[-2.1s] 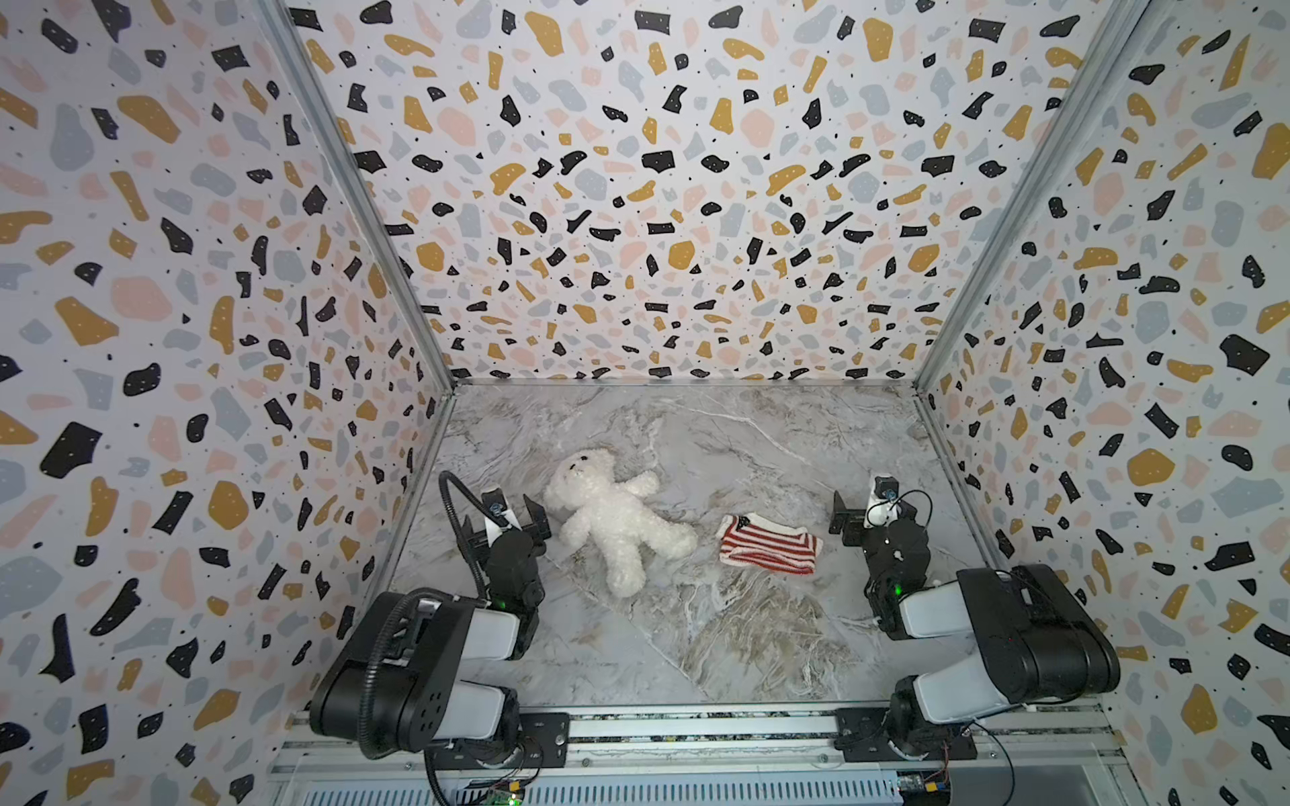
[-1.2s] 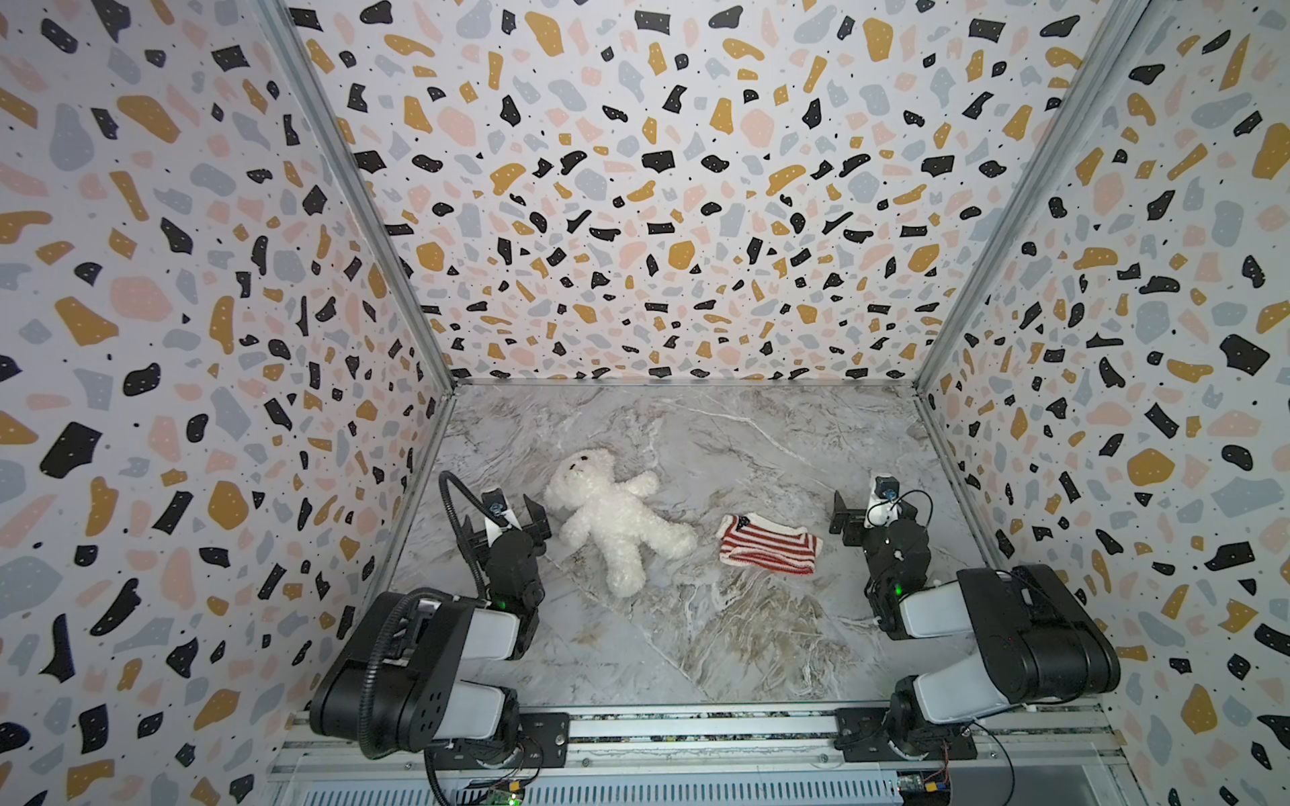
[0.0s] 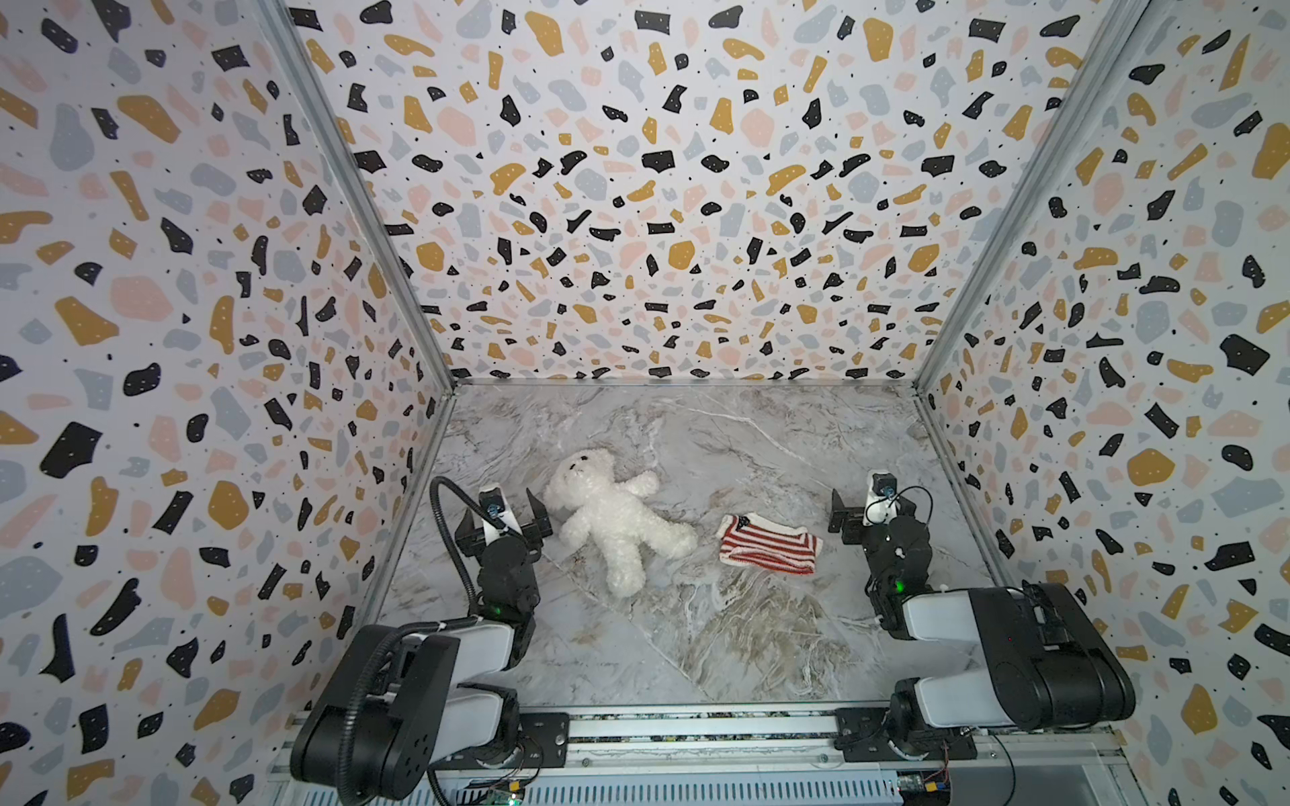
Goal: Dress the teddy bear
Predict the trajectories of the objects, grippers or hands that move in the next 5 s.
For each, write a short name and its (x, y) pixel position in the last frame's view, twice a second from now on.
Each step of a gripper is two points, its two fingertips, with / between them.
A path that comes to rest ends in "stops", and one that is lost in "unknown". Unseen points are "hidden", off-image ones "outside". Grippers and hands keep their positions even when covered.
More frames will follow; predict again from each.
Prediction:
white teddy bear: (615, 516) (615, 516) (615, 516) (615, 516) (616, 518) (627, 528) (637, 536) (635, 536) (633, 536) (630, 540) (625, 547)
robot's left gripper: (471, 509)/(525, 494) (467, 503)/(524, 487) (510, 474)/(555, 451) (573, 506)/(618, 488) (590, 503)/(622, 495) (614, 505)/(633, 507) (618, 504)/(659, 516) (619, 505)/(666, 502) (618, 509)/(653, 504) (631, 507)/(640, 507) (627, 520)/(633, 521)
robot's right gripper: (837, 490)/(887, 489) (843, 483)/(895, 485) (800, 473)/(848, 475) (746, 522)/(787, 512) (737, 543)/(777, 530) (742, 541)/(783, 527) (749, 546)/(790, 532) (749, 547)/(790, 533) (749, 551)/(790, 538) (748, 555)/(788, 542) (742, 555)/(776, 542)

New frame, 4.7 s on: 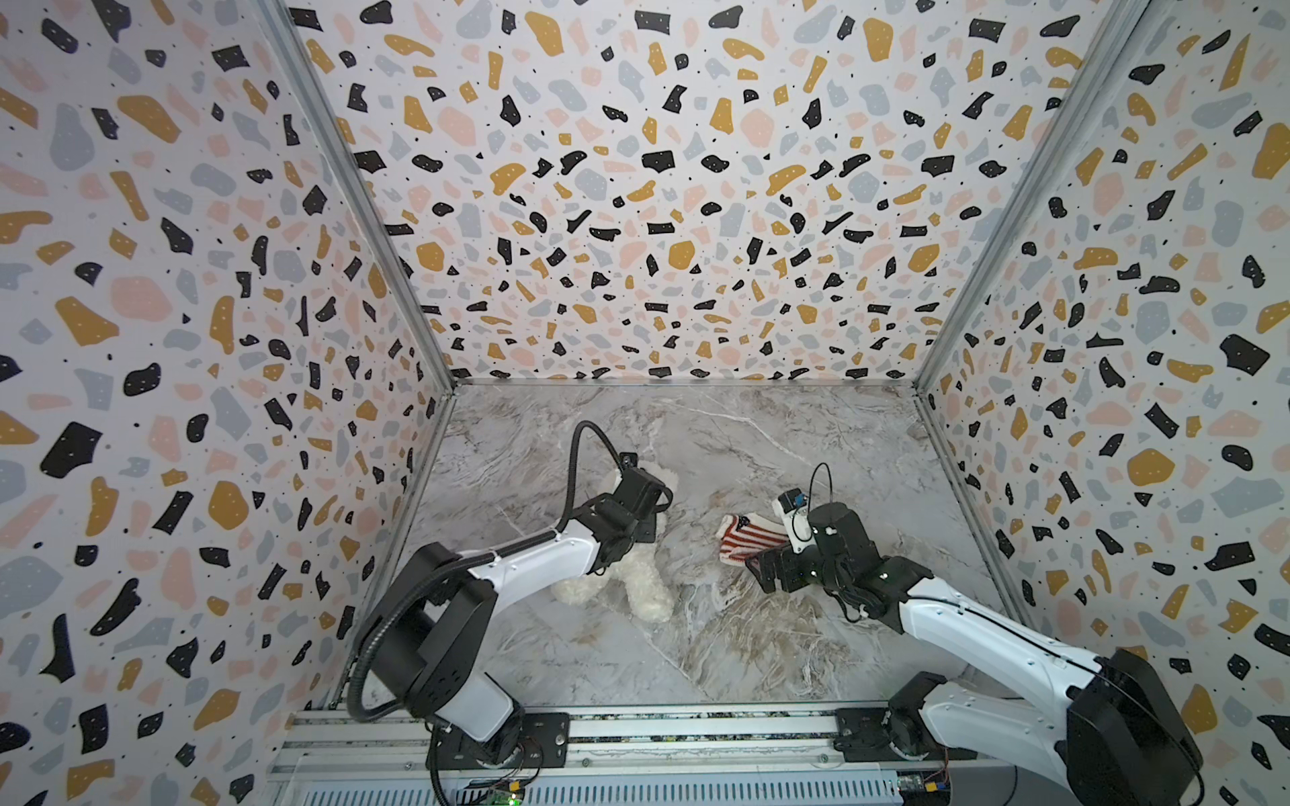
robot's right gripper: (745, 559)/(785, 546) (741, 547)/(770, 535) (755, 550)/(776, 541) (758, 553)/(772, 546) (759, 554)/(767, 551) (750, 551)/(751, 551) (736, 546)/(747, 544) (735, 542)/(753, 533) (736, 547)/(747, 541) stops

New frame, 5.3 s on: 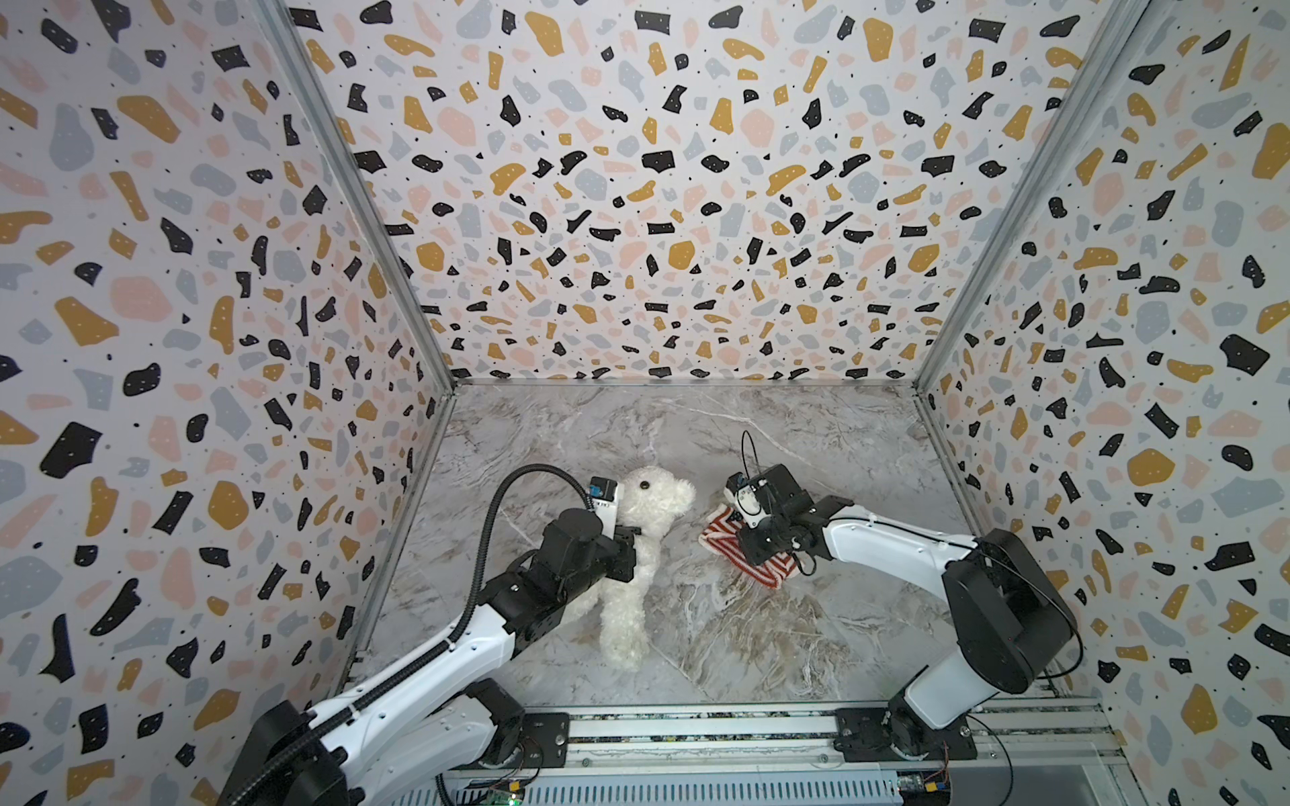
white teddy bear: (627, 560) (662, 604) (686, 632) (684, 629) (672, 619) (665, 614) (663, 609) (663, 608) (659, 604) (650, 591) (647, 576)
red and white striped sweater: (750, 546) (745, 545) (738, 543) (727, 537) (717, 528) (711, 525) (705, 526) (701, 525) (693, 524) (682, 518) (676, 507)
robot's left gripper: (635, 531)/(640, 532) (675, 573)/(679, 576) (703, 615)/(707, 619) (702, 604)/(705, 608) (680, 583)/(685, 587) (671, 575)/(676, 579) (668, 576)/(673, 578) (668, 577)/(672, 579) (660, 577)/(665, 580) (651, 559)/(656, 561) (650, 542)/(654, 545)
robot's right gripper: (741, 539)/(741, 539) (742, 526)/(743, 526) (738, 521)/(738, 521) (727, 531)/(727, 531) (718, 541)/(718, 541) (718, 543)/(718, 543) (711, 552)/(711, 552) (703, 557)/(703, 557) (700, 556)/(700, 556) (673, 563)/(673, 563) (657, 553)/(657, 553)

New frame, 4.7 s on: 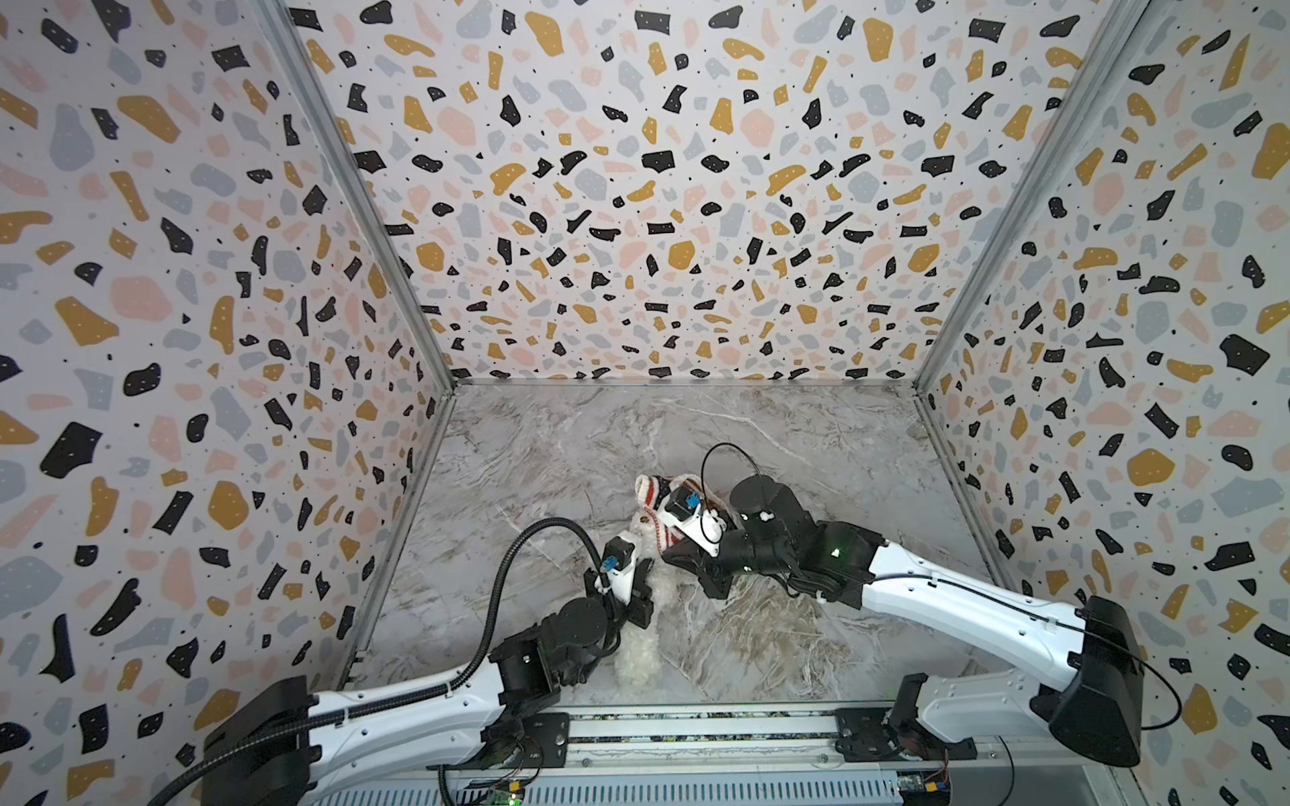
white teddy bear: (647, 580) (647, 574) (647, 572) (646, 571) (645, 570) (640, 573) (636, 576) (633, 578) (634, 580) (637, 579) (666, 553)
red and white striped sweater: (677, 512) (675, 504) (675, 500) (676, 499) (680, 498) (681, 501) (679, 505) (677, 508) (680, 509) (683, 512) (705, 507)
robot's right gripper: (663, 557)/(663, 557) (654, 549)/(654, 549) (646, 561)/(651, 550) (657, 592)/(667, 561) (731, 434)/(745, 423) (698, 466)/(706, 459) (686, 505)/(696, 492) (676, 517)/(689, 500) (681, 516)/(695, 501) (679, 518)/(686, 509) (691, 519)/(692, 518)

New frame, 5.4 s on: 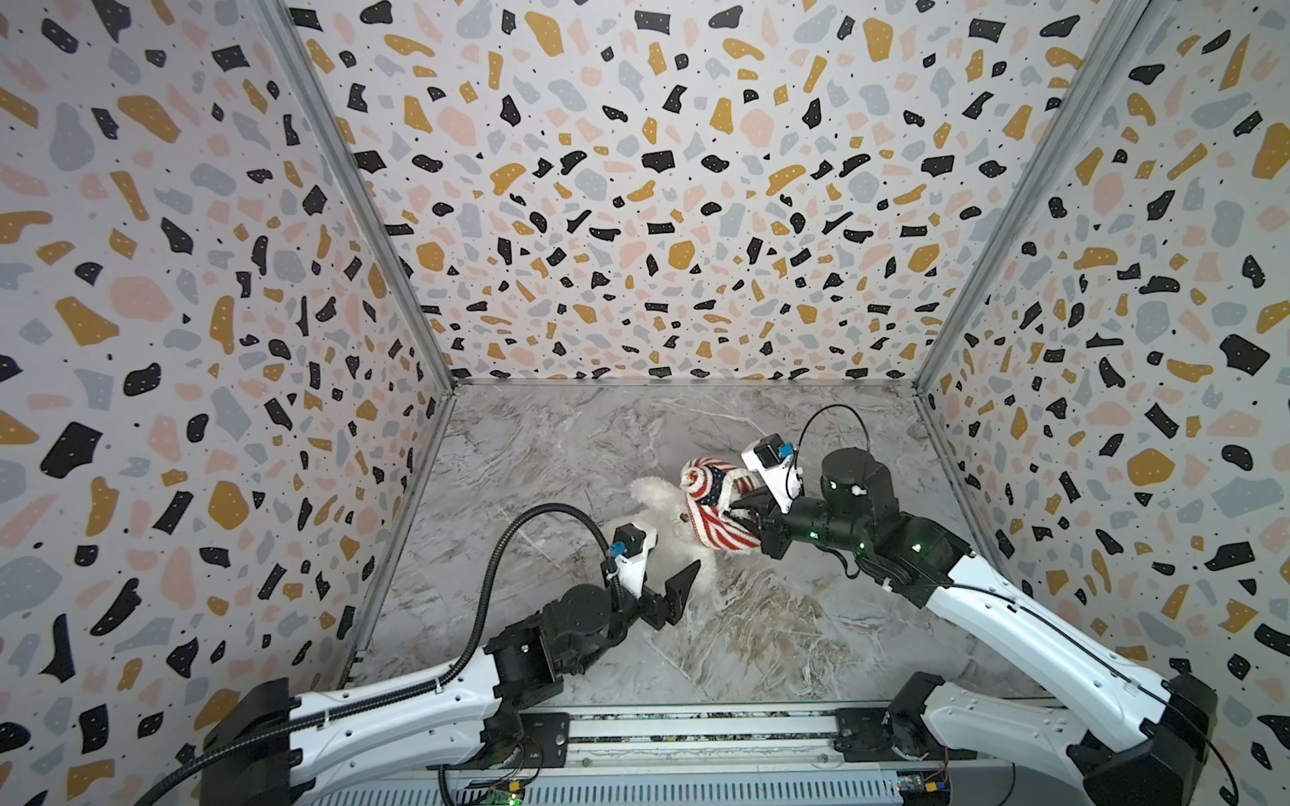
white teddy bear: (687, 534) (687, 528) (687, 536) (687, 539) (685, 542) (679, 544) (669, 544) (667, 555) (673, 553) (687, 524) (689, 525)
red and white striped sweater: (722, 504) (716, 516) (712, 530) (711, 532) (706, 533) (700, 536) (691, 542) (690, 553) (694, 548) (700, 510) (702, 511)
robot's left gripper: (659, 538)/(697, 562) (656, 522)/(665, 524) (679, 524)/(685, 526) (683, 524)/(687, 525) (667, 524)/(667, 524) (647, 532)/(648, 532) (658, 519)/(659, 519) (639, 521)/(640, 520) (641, 528)/(642, 528) (636, 514)/(652, 519) (662, 521)/(675, 526)
robot's right gripper: (722, 509)/(724, 506) (721, 525)/(723, 522) (718, 538)/(719, 535) (718, 539)/(719, 536) (726, 539)/(727, 535) (731, 543)/(732, 539) (702, 560)/(703, 556) (685, 596)/(686, 592) (706, 575)/(707, 571) (722, 520)/(724, 517) (719, 518)/(721, 516)

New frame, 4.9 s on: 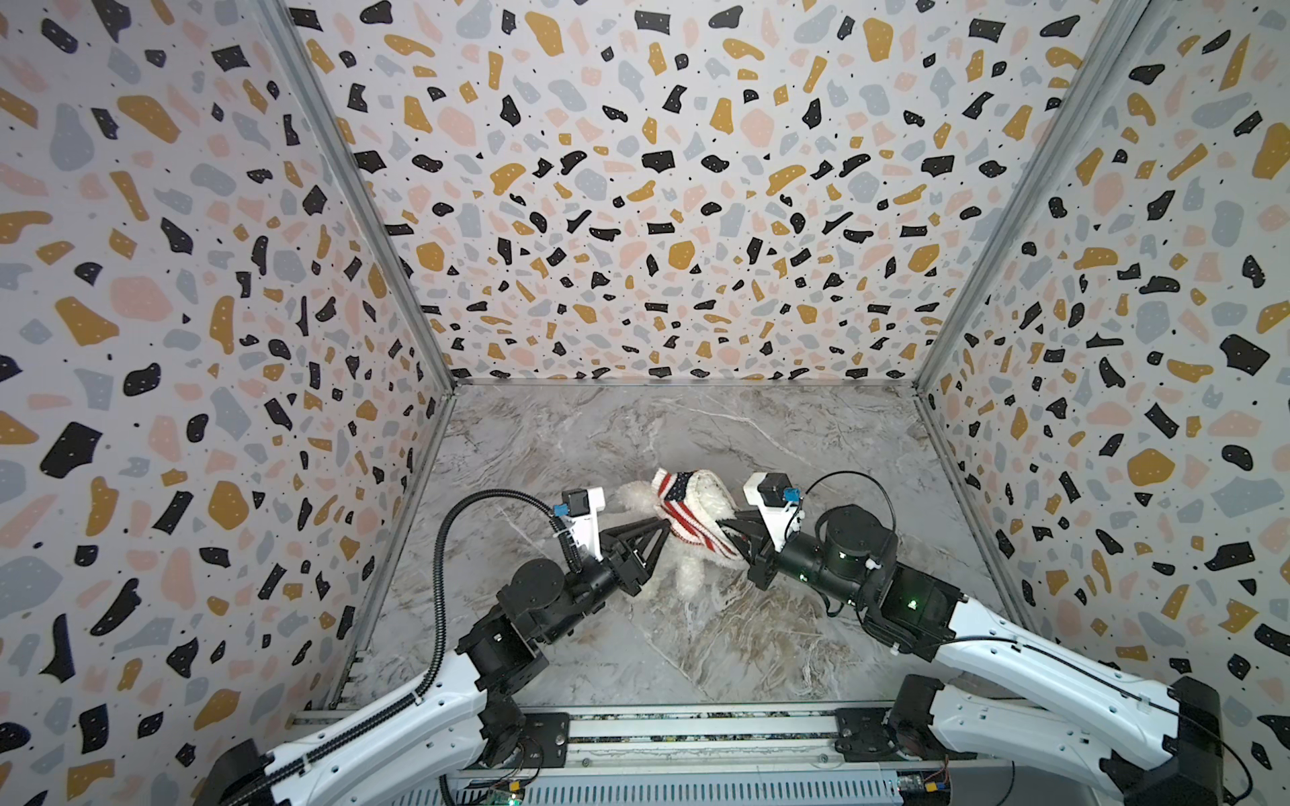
white teddy bear: (685, 526) (695, 516) (697, 509) (697, 506) (697, 506) (699, 508) (704, 513) (704, 511) stops
robot's left gripper: (659, 521)/(670, 525) (669, 524)/(686, 527) (687, 524)/(698, 527) (700, 517)/(708, 518) (705, 517)/(707, 517) (707, 527)/(707, 527) (700, 546)/(700, 546) (676, 528)/(676, 529) (708, 550)/(708, 550) (699, 546)/(711, 556) (704, 531)/(712, 538)

